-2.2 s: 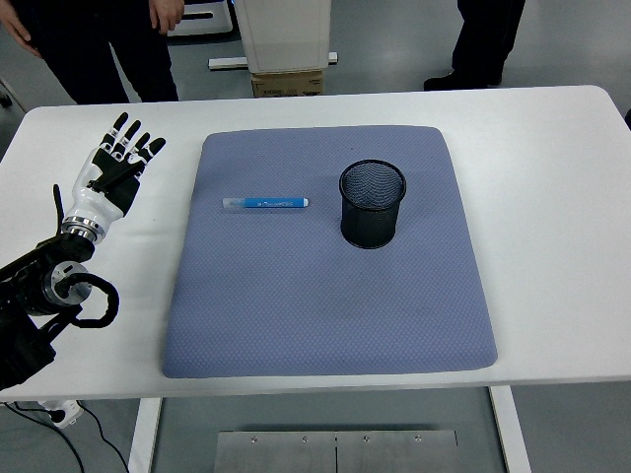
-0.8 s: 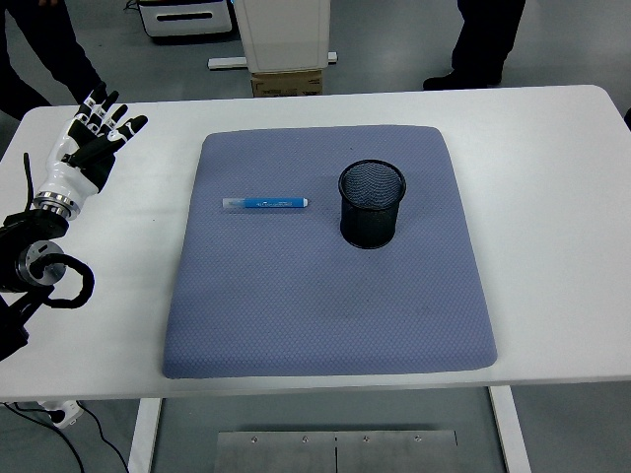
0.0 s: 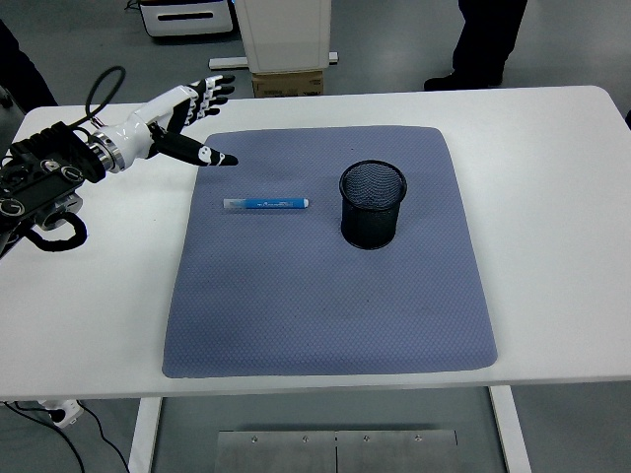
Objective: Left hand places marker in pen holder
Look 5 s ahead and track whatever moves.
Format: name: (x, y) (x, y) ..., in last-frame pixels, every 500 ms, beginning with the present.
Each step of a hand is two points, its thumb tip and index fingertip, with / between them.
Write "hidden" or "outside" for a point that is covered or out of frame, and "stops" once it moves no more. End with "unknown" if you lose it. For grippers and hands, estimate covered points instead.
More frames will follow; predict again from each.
blue marker: (265, 203) (265, 203) (265, 203) (265, 203) (265, 203) (265, 203) (265, 203) (265, 203) (269, 195) (274, 176) (279, 138)
black and white robot hand: (238, 162)/(234, 89) (248, 207)/(271, 128) (267, 211)/(292, 134) (279, 214)/(304, 140) (282, 217)/(308, 159) (283, 214)/(306, 174) (283, 211)/(302, 185) (284, 209)/(300, 194) (284, 207)/(297, 199) (288, 187)/(301, 178) (296, 147)/(307, 136)

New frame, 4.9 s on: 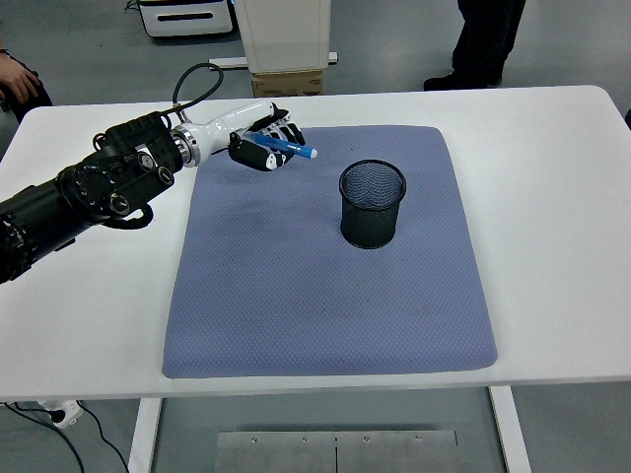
blue marker: (277, 144) (292, 112) (338, 78) (390, 90) (407, 132) (416, 147) (407, 158) (371, 197) stops
black and white robot hand: (293, 154)/(305, 143) (309, 117)/(319, 104) (351, 80)/(360, 60) (404, 83)/(410, 62) (423, 124)/(428, 104) (430, 140)/(436, 121) (422, 149)/(426, 129) (426, 155)/(395, 85) (376, 100)/(342, 31) (262, 100)/(226, 24) (193, 133)/(178, 82)

